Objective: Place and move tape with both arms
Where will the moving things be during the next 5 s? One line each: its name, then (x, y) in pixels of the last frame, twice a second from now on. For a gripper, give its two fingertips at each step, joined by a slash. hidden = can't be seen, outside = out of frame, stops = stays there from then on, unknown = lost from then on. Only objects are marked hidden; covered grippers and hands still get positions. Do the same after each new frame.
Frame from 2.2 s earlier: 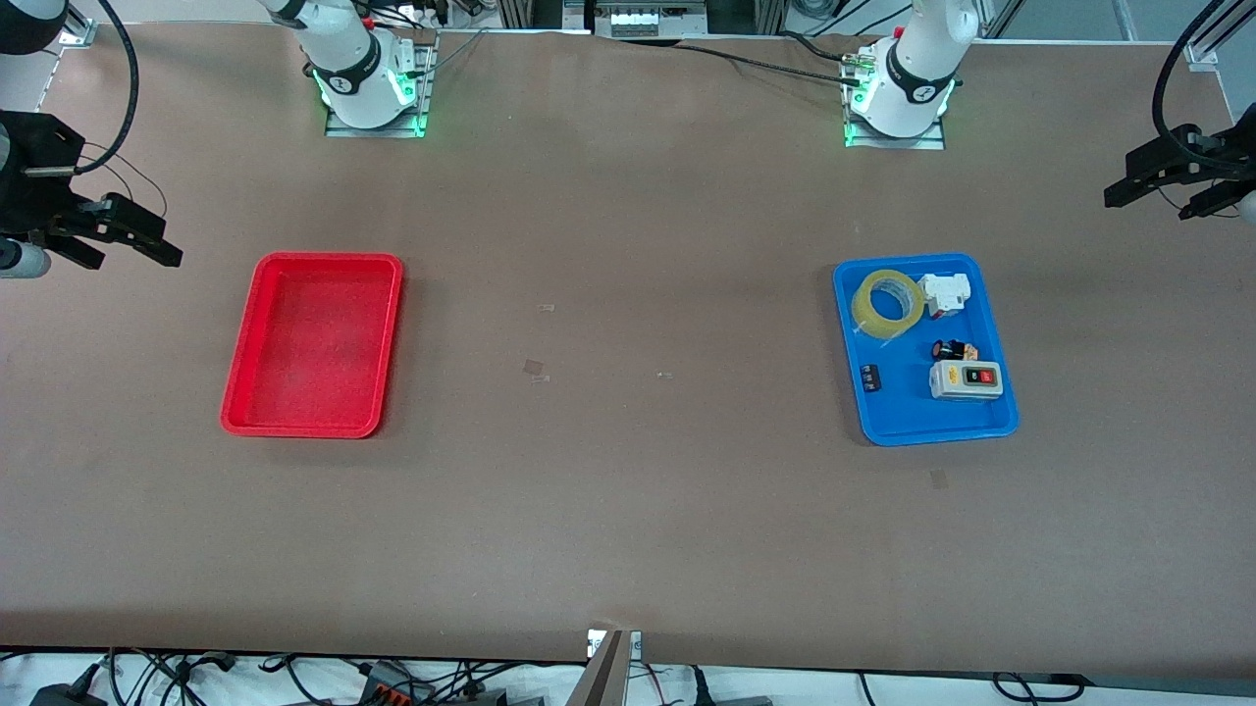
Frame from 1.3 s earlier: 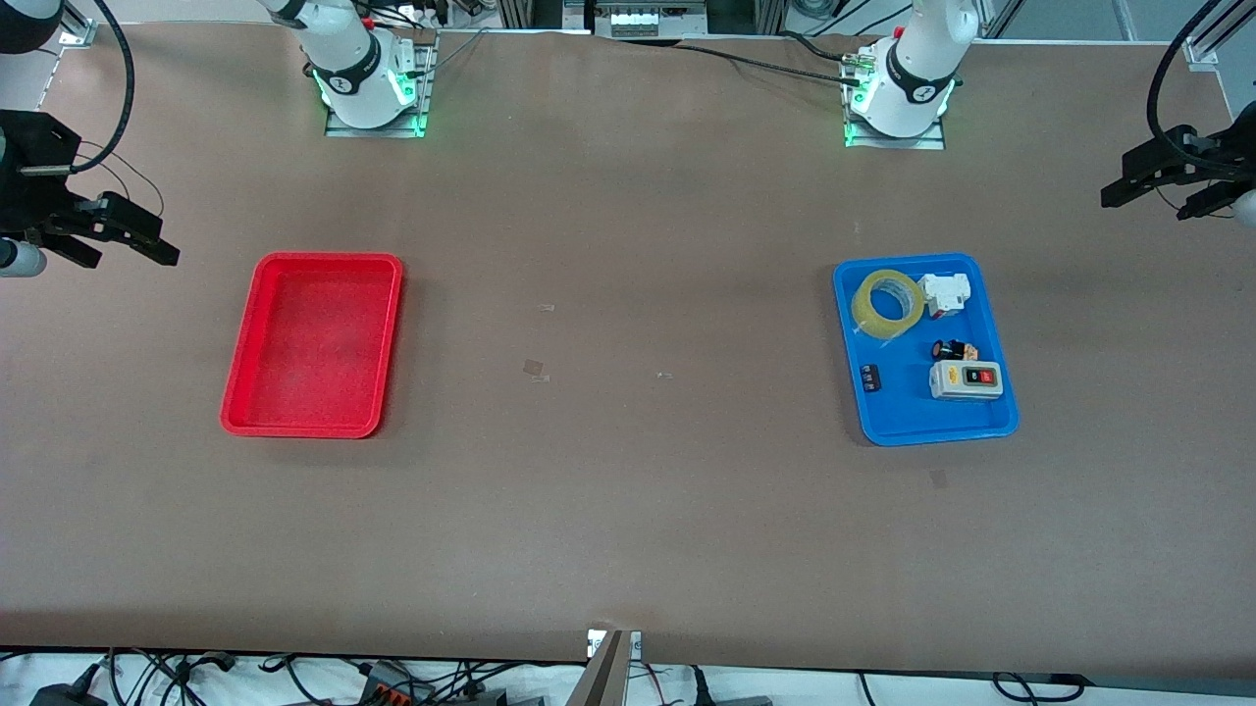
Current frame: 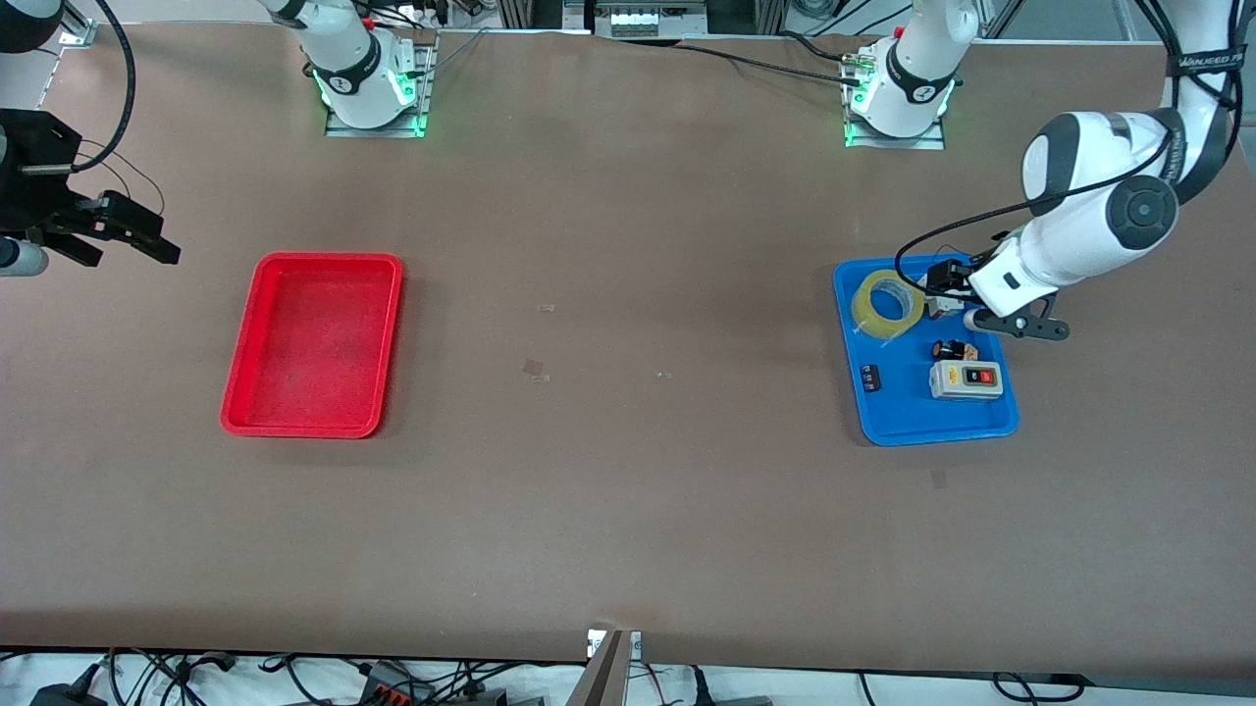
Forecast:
yellow tape roll: (887, 304) (887, 304) (885, 304) (882, 304) (865, 307) (754, 335) (640, 339) (610, 335) stops
robot's left gripper: (934, 289)/(989, 298) (901, 297)/(952, 300) (888, 300)/(933, 302) (906, 302)/(916, 303) (911, 308)/(923, 308) (773, 327)/(784, 324) (643, 330)/(651, 327) (630, 340)/(669, 324) (761, 347)/(817, 324) (907, 287)/(971, 278) (1027, 244)/(1103, 247)
robot's right gripper: (87, 253)/(164, 253) (87, 253)/(164, 253) (88, 252)/(164, 252) (88, 252)/(165, 252) (88, 252)/(165, 252) (94, 245)/(170, 245) (91, 255)/(167, 255) (83, 264)/(160, 265) (139, 287)/(210, 285) (379, 337)/(440, 324) (506, 346)/(562, 340)

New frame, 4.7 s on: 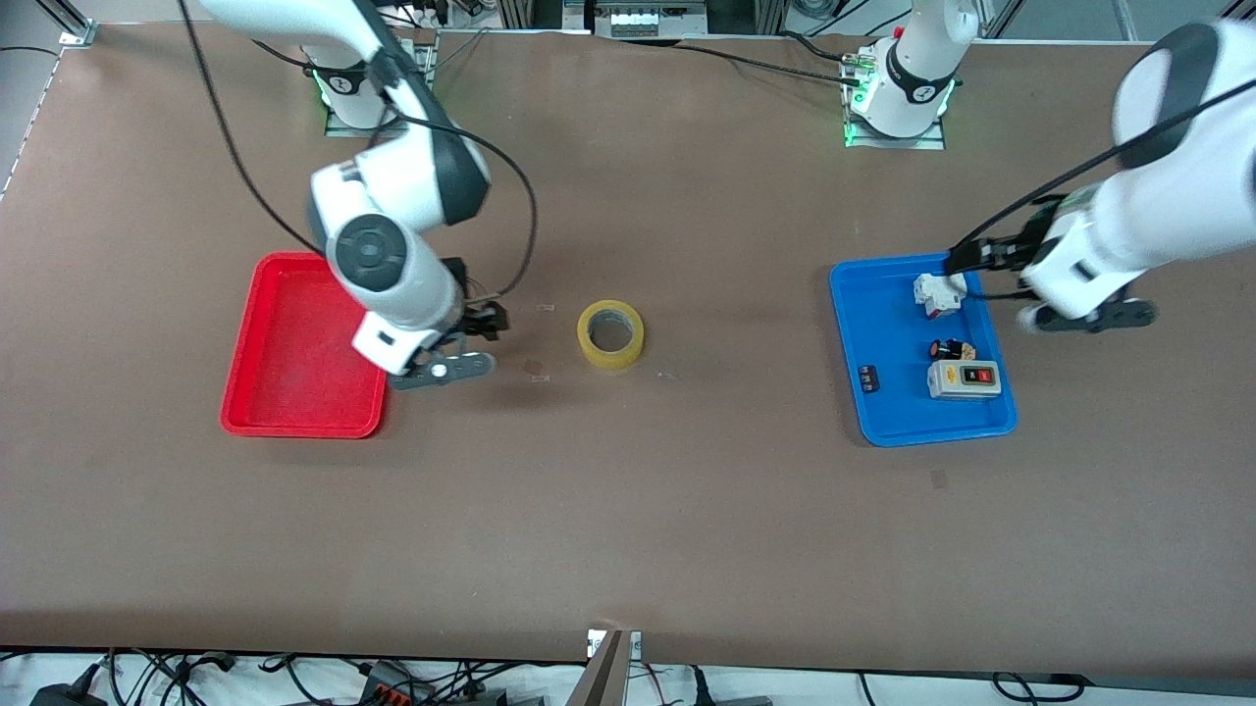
yellow tape roll: (610, 335) (610, 335) (610, 335) (607, 336) (501, 355) (395, 373) (329, 356) (314, 343) stops
robot's left gripper: (954, 266)/(1021, 262) (1052, 242)/(1133, 248) (1082, 239)/(1165, 244) (1096, 226)/(1179, 229) (1095, 224)/(1178, 227) (1086, 225)/(1169, 230) stops
robot's right gripper: (430, 344)/(488, 333) (535, 342)/(589, 337) (552, 335)/(603, 330) (564, 339)/(602, 334) (570, 352)/(582, 351) (363, 389)/(376, 390) (289, 353)/(302, 353) (279, 341)/(292, 341) (245, 344)/(290, 345) (135, 325)/(207, 328) (65, 320)/(147, 322)

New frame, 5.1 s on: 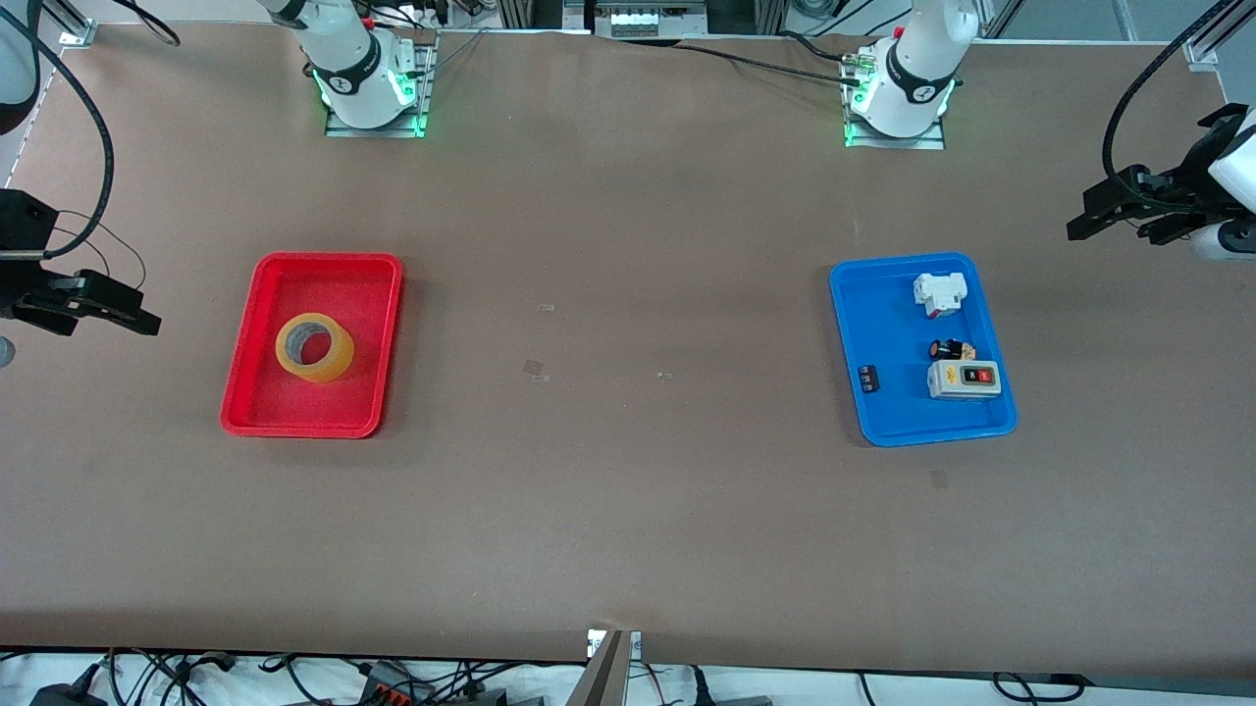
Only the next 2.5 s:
robot's right gripper: (62, 321)/(145, 323) (70, 329)/(149, 332) (90, 278)/(165, 281) (92, 253)/(168, 254) stops

